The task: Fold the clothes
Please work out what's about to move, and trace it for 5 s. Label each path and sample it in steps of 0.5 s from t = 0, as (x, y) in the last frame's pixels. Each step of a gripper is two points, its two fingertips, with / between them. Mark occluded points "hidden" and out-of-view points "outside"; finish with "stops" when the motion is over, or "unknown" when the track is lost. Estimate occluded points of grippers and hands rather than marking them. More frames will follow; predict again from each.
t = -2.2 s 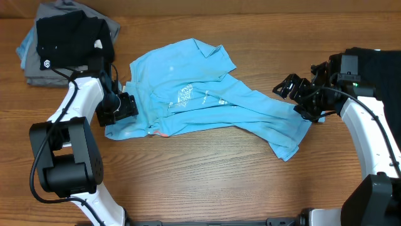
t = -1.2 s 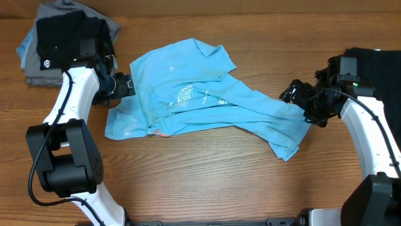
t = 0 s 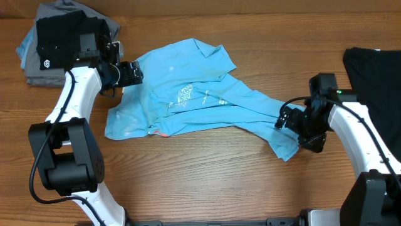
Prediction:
light blue t-shirt: (197, 100) (197, 100) (197, 100) (197, 101) (195, 102) (194, 103) (194, 103) (192, 106) (194, 120) (208, 122) (211, 122)
robot's left gripper: (118, 81)/(143, 75) (123, 89)/(146, 85) (125, 87)/(145, 84) (136, 88)/(136, 88) (132, 83)/(132, 83) (133, 87)/(133, 87) (133, 87)/(133, 87) (122, 71)/(122, 71) (97, 78)/(125, 76) (121, 105)/(150, 103) (136, 115)/(161, 113)
robot's right gripper: (275, 129)/(301, 146) (270, 133)/(295, 150) (271, 134)/(293, 148) (277, 146)/(289, 154) (280, 136)/(297, 146) (281, 137)/(296, 145) (288, 141)/(288, 141) (295, 126)/(295, 126) (317, 107)/(317, 108) (317, 113)/(317, 113) (316, 112)/(316, 112)

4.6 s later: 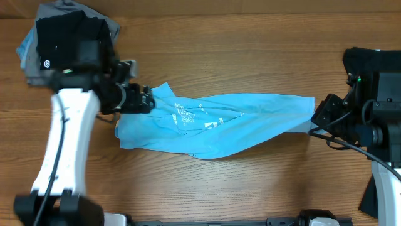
light blue t-shirt: (210, 122) (211, 122) (211, 122) (211, 122) (212, 122) (211, 120) (210, 121) (211, 126) (213, 130) stops
robot's left gripper: (128, 107)/(156, 105) (134, 116)/(159, 115) (132, 120)/(145, 119) (131, 124)/(147, 124) (138, 126)/(138, 126) (135, 108)/(135, 108) (117, 110)/(128, 109) (128, 120)/(149, 119) (140, 132)/(158, 131) (140, 133)/(151, 132) (141, 132)/(150, 131)
robot's right gripper: (317, 113)/(317, 113) (316, 112)/(317, 112) (315, 110)/(316, 110) (316, 110)/(316, 110) (316, 108)/(316, 108) (316, 105)/(316, 105) (325, 109)/(326, 110) (320, 112)/(320, 112) (312, 110)/(316, 112) stops

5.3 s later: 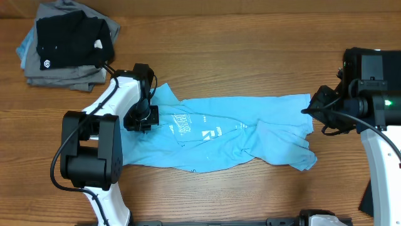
light blue t-shirt: (214, 132) (213, 133) (210, 134) (206, 134) (206, 134) (206, 134) (206, 134) (204, 131) (208, 130) (219, 127) (222, 126)
robot's left gripper: (145, 132)/(145, 132) (143, 133)/(143, 133) (137, 133)/(138, 133) (130, 136)/(131, 136) (130, 134)/(131, 134) (131, 133)/(131, 133) (130, 133)/(130, 133) (106, 130)/(141, 125) (113, 132)/(147, 128) (129, 133)/(159, 130) (143, 135)/(163, 133)
robot's right gripper: (312, 109)/(315, 111) (304, 107)/(323, 119) (283, 119)/(310, 135) (275, 127)/(299, 142) (284, 133)/(307, 146) (289, 138)/(295, 141) (293, 140)/(293, 140) (301, 124)/(301, 124) (332, 118)/(332, 118) (363, 121)/(363, 121) (362, 122)/(362, 122)

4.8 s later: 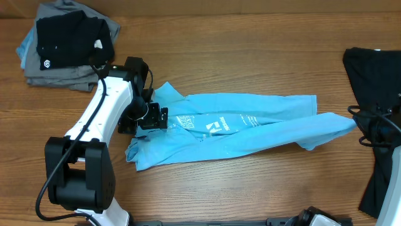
light blue t-shirt: (222, 126) (222, 126) (222, 126) (226, 123) (227, 129) (226, 139) stops
robot's left gripper: (137, 133)/(165, 130) (146, 139)/(167, 135) (155, 135)/(160, 134) (154, 124)/(154, 124) (137, 118)/(142, 118) (148, 144)/(155, 144) (132, 161)/(152, 156) (144, 169)/(160, 162) (150, 171)/(162, 165) (147, 167)/(149, 166) (146, 154)/(146, 154)
robot's right gripper: (362, 122)/(362, 122) (362, 123)/(362, 123) (362, 123)/(362, 123) (359, 120)/(359, 120) (374, 117)/(374, 117) (371, 119)/(371, 120) (367, 118)/(368, 118) (367, 116)/(367, 116) stops

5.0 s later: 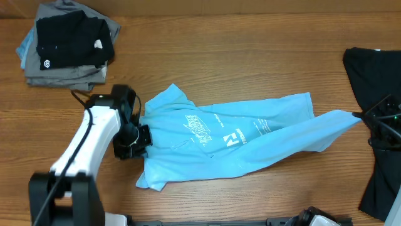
light blue t-shirt: (223, 138) (229, 126) (233, 127) (241, 85) (239, 67) (230, 66) (224, 64) (226, 78) (207, 136) (222, 80) (238, 24)
robot's left gripper: (146, 154)/(146, 154) (139, 115)/(139, 115) (110, 115)/(110, 115) (148, 16)/(148, 16) outside (125, 52)/(125, 52) (124, 50)/(124, 50) (84, 46)/(84, 46) (24, 131)/(25, 131) outside outside
robot's right gripper: (367, 113)/(367, 113) (370, 106)/(370, 106) (399, 95)/(399, 95) (379, 22)/(379, 22) outside (356, 53)/(356, 53) (352, 58)/(352, 58) (382, 48)/(382, 48) outside outside outside

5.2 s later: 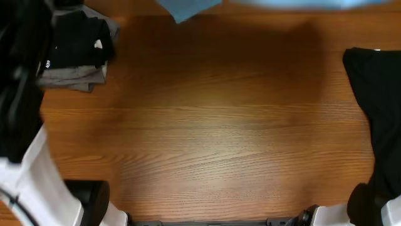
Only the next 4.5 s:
light blue t-shirt: (244, 1) (229, 53) (241, 70) (240, 70) (237, 72) (234, 75) (229, 81) stops
robot's left gripper: outside (136, 70)/(136, 70) (160, 94)/(164, 94) (167, 118)/(180, 117) (170, 123)/(179, 123) (154, 146)/(154, 146) (132, 142)/(132, 142) (113, 138)/(145, 130) (125, 127)/(157, 119) (125, 125)/(158, 118)
robot's right gripper: outside (337, 66)/(337, 66) (326, 80)/(346, 96) (329, 85)/(355, 108) (318, 95)/(342, 117) (316, 100)/(339, 121) (315, 103)/(339, 125) (315, 103)/(339, 125) (315, 114)/(327, 124) (312, 124)/(325, 137)

